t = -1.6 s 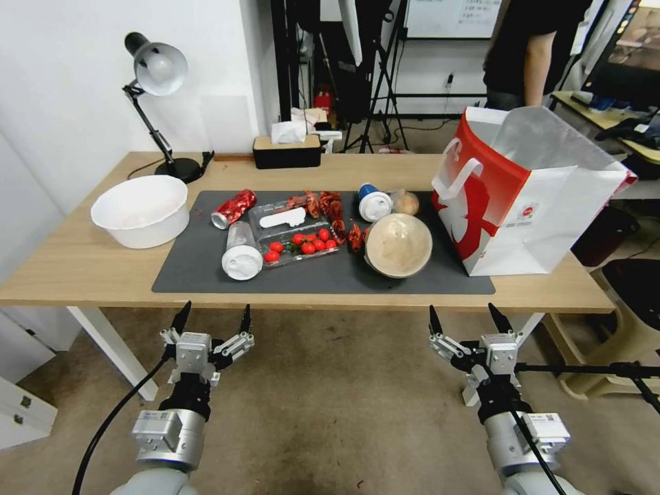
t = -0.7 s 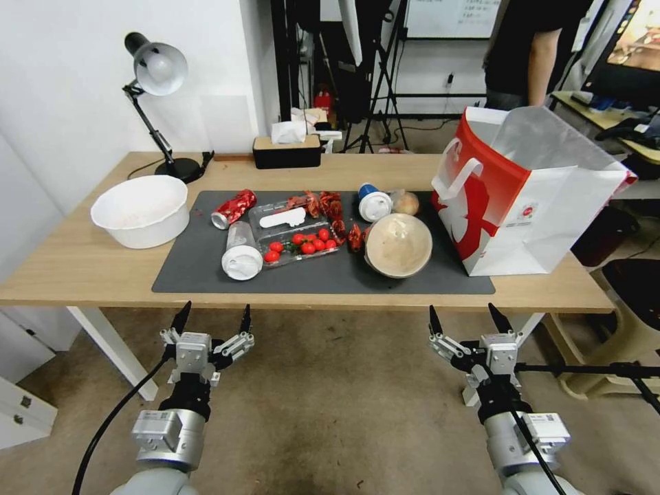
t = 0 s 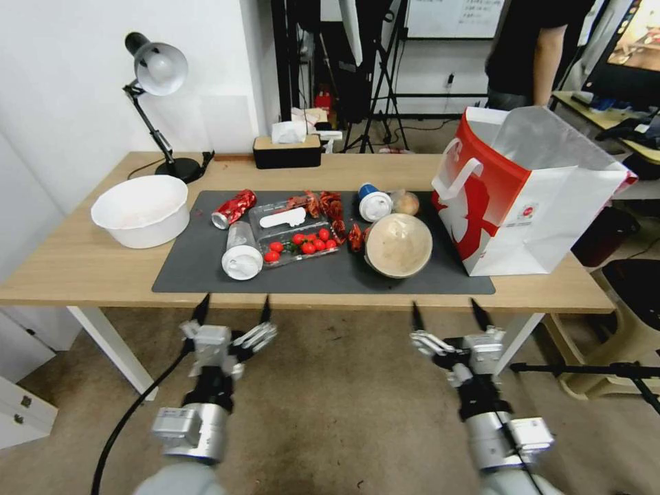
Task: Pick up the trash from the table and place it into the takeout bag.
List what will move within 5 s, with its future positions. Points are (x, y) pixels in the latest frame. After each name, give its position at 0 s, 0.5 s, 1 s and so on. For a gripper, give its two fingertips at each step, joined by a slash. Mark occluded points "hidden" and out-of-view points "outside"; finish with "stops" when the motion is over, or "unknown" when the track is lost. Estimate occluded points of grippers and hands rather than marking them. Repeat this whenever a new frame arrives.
beige paper bowl: (398, 245) (398, 245) (398, 245) (398, 245) (398, 245) (398, 245) (398, 245) (398, 245) (396, 243) (392, 236) (440, 185)
robot's left gripper: (195, 302)/(251, 305) (222, 284)/(279, 284) (221, 285)/(278, 285) (221, 286)/(278, 286) (222, 287)/(278, 287) (222, 289)/(279, 289) (225, 288)/(281, 289) (232, 287)/(287, 290) stops
robot's right gripper: (488, 302)/(431, 305) (451, 290)/(395, 294) (450, 291)/(395, 296) (452, 292)/(397, 296) (448, 290)/(397, 290) (442, 286)/(404, 272) (435, 289)/(410, 264) (418, 285)/(402, 252) (405, 276)/(398, 255) (408, 267)/(407, 265) (474, 217)/(474, 217)

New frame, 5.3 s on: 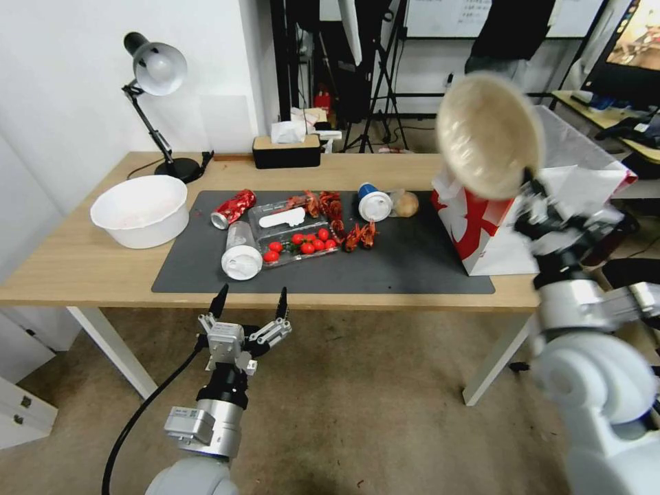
beige paper bowl: (490, 135) (564, 90) hidden hidden hidden hidden hidden hidden hidden hidden hidden
robot's left gripper: (229, 286)/(285, 289) (225, 284)/(281, 287) (224, 286)/(279, 288) (220, 285)/(276, 287) (220, 286)/(276, 287) (223, 288)/(279, 289) (220, 289)/(276, 291) (219, 290)/(274, 291) stops
robot's right gripper: (534, 167)/(534, 167) (608, 120)/(608, 120) (613, 127)/(593, 122) (621, 139)/(567, 126) (627, 140)/(561, 127) (613, 168)/(540, 166) (524, 259)/(464, 261) (497, 300)/(444, 300) (482, 300)/(431, 300) (473, 281)/(427, 276) (447, 237)/(403, 231)

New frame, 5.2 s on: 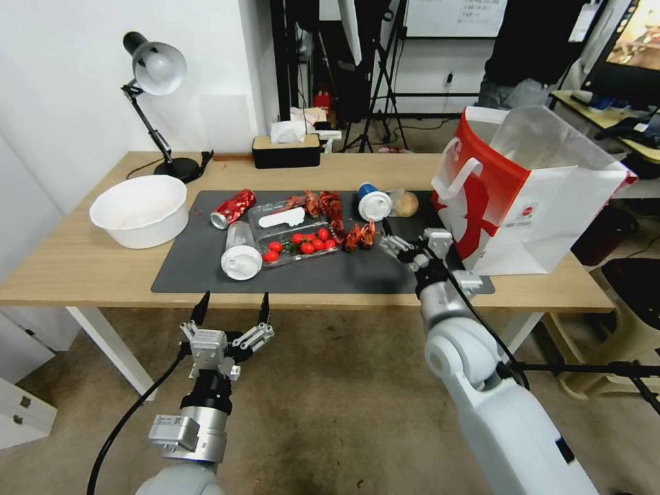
robot's left gripper: (212, 293)/(268, 294) (211, 295)/(267, 296) (208, 297)/(264, 298) (207, 298)/(262, 299) (197, 294)/(253, 294) (199, 297)/(254, 297) stops
robot's right gripper: (432, 224)/(388, 220) (425, 206)/(381, 204) (423, 195)/(381, 195) (426, 189)/(384, 189) (425, 189)/(384, 188) (411, 179)/(371, 181) (401, 177)/(363, 180) (388, 184)/(352, 191) (388, 184)/(353, 190) (389, 189)/(354, 195) (386, 195)/(352, 201)

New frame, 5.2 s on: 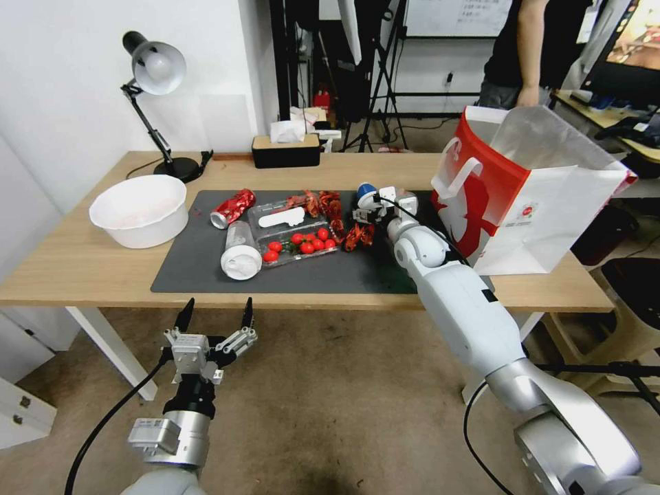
blue paper cup with white lid: (372, 201) (374, 200) (375, 195) (377, 187) (390, 164) (435, 131) (470, 104) hidden hidden hidden hidden
robot's right gripper: (388, 196)/(354, 202) (391, 198)/(357, 203) (385, 198)/(360, 201) (386, 190)/(362, 195) (392, 172)/(367, 177) (414, 143)/(384, 147) (503, 102)/(464, 104) (576, 111)/(518, 111) (574, 118)/(510, 117) (543, 112)/(481, 112) (502, 167)/(448, 172)

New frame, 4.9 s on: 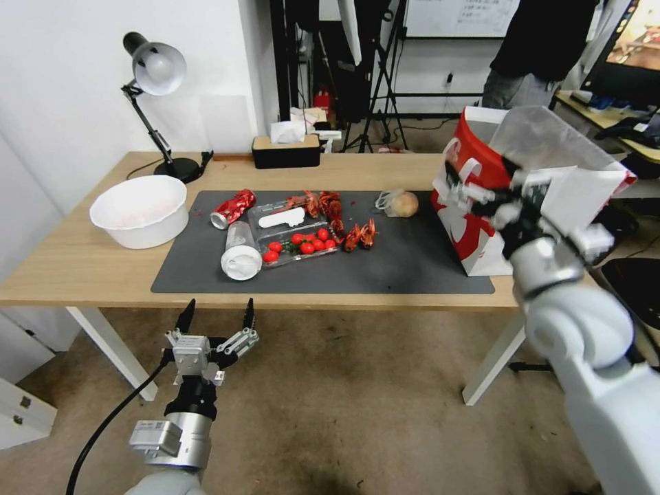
robot's right gripper: (507, 144)/(452, 149) (493, 218)/(441, 220) (478, 243)/(428, 245) (468, 260)/(420, 262) (460, 272)/(413, 274) (439, 255)/(393, 258) (410, 205)/(366, 210) (400, 186)/(359, 191) (410, 182)/(370, 188) (408, 187)/(370, 192) (409, 193)/(372, 197)

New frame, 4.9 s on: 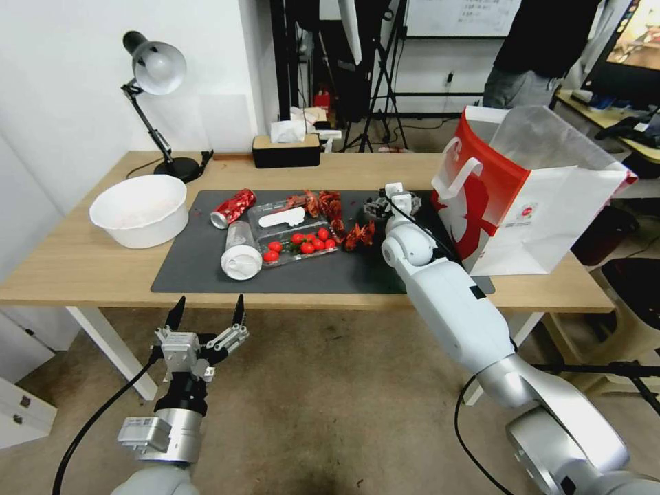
bun in clear plastic bag: hidden hidden (402, 199) (402, 194) (399, 183) (398, 157) (397, 130) (497, 71) (535, 91) hidden hidden
robot's right gripper: (407, 192)/(370, 195) (415, 197)/(379, 201) (420, 204)/(385, 207) (417, 203)/(392, 205) (406, 201)/(401, 201) (406, 175)/(403, 175) (399, 138)/(397, 139) (497, 83)/(493, 83) (549, 105)/(530, 103) (556, 112)/(506, 106) (548, 107)/(491, 100)

